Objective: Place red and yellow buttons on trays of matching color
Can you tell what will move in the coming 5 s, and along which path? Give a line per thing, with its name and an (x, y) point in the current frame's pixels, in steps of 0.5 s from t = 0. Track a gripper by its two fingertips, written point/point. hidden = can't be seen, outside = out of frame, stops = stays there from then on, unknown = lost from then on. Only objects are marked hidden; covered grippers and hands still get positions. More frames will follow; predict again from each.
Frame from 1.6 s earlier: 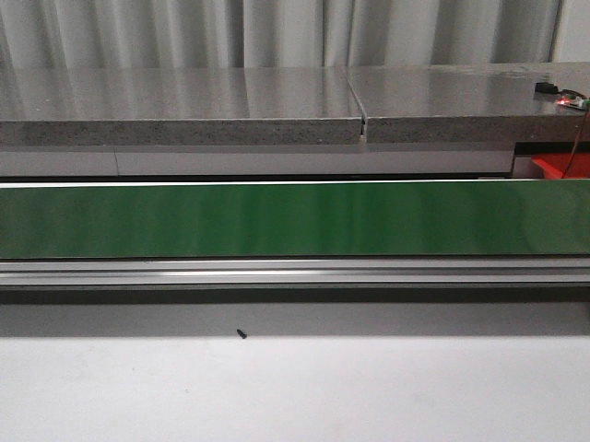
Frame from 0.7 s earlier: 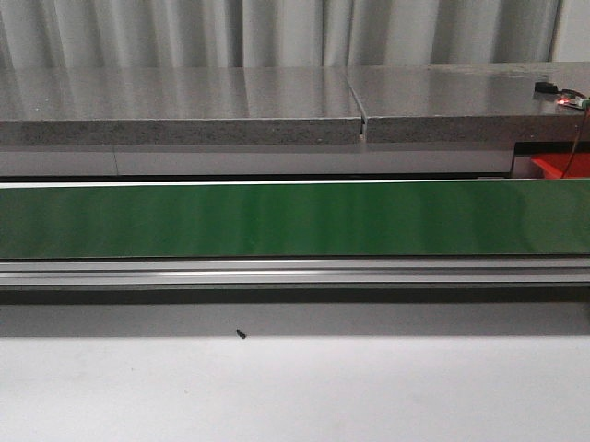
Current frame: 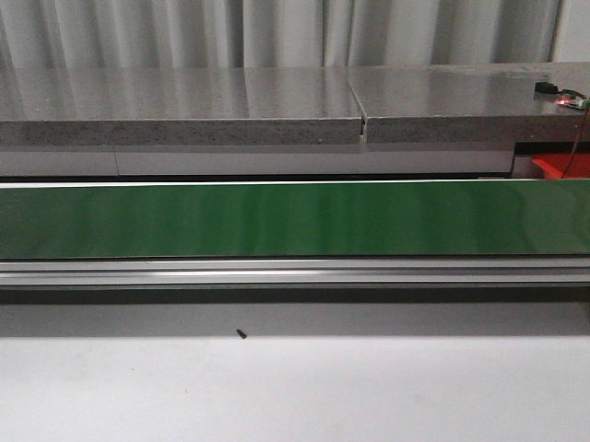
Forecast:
yellow push button: hidden hidden hidden hidden hidden hidden hidden (6, 204) (19, 202) (46, 202) (74, 201)

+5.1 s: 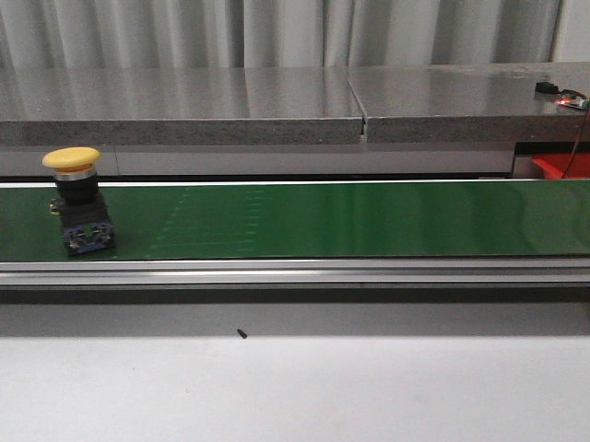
yellow push button: (80, 201) (111, 201) (140, 201) (168, 200) (197, 200) (229, 199) (262, 199) (296, 198) (327, 198) (350, 197) (441, 129)
yellow push button: hidden hidden hidden hidden hidden (1, 219) (7, 211) (18, 197) (42, 194) (69, 193) (98, 193)
robot's right gripper: outside outside outside outside outside outside outside (422, 102)/(479, 97) (351, 166)/(401, 155) (350, 175)/(381, 167) (415, 93)/(448, 90)

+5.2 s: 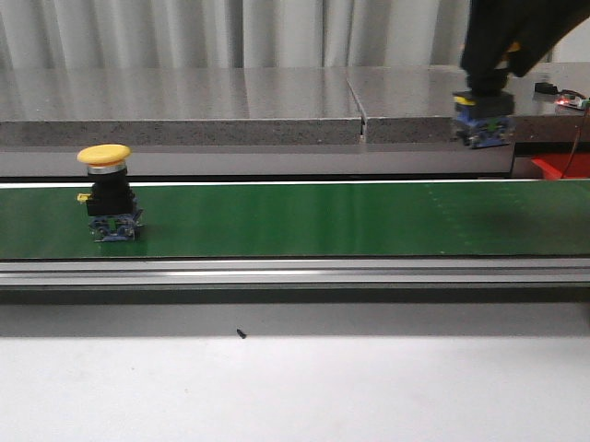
yellow push button: (110, 193) (140, 192) (170, 192) (204, 192) (235, 192) (265, 191) (293, 191) (321, 191) (348, 191) (372, 190) (423, 178)
robot's right gripper: (488, 68)/(523, 67) outside outside outside outside outside outside (481, 137)/(528, 124) (405, 157)/(447, 142) (368, 179)/(396, 168) (374, 166)/(401, 157)

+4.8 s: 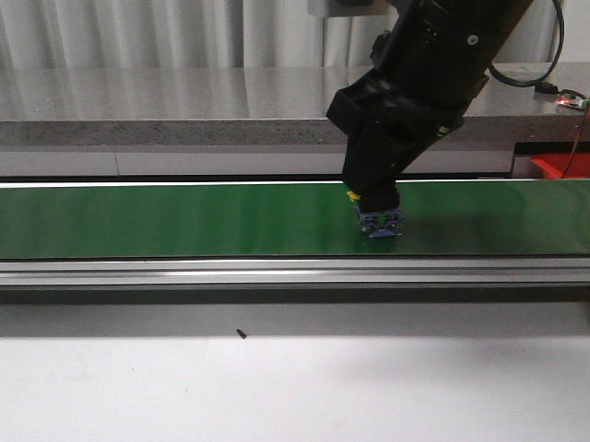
yellow push button: (376, 190) (492, 161) hidden hidden hidden hidden hidden hidden hidden hidden hidden
robot's right gripper: (367, 179)/(392, 169) (466, 142)/(495, 136) outside outside outside outside outside outside outside outside outside

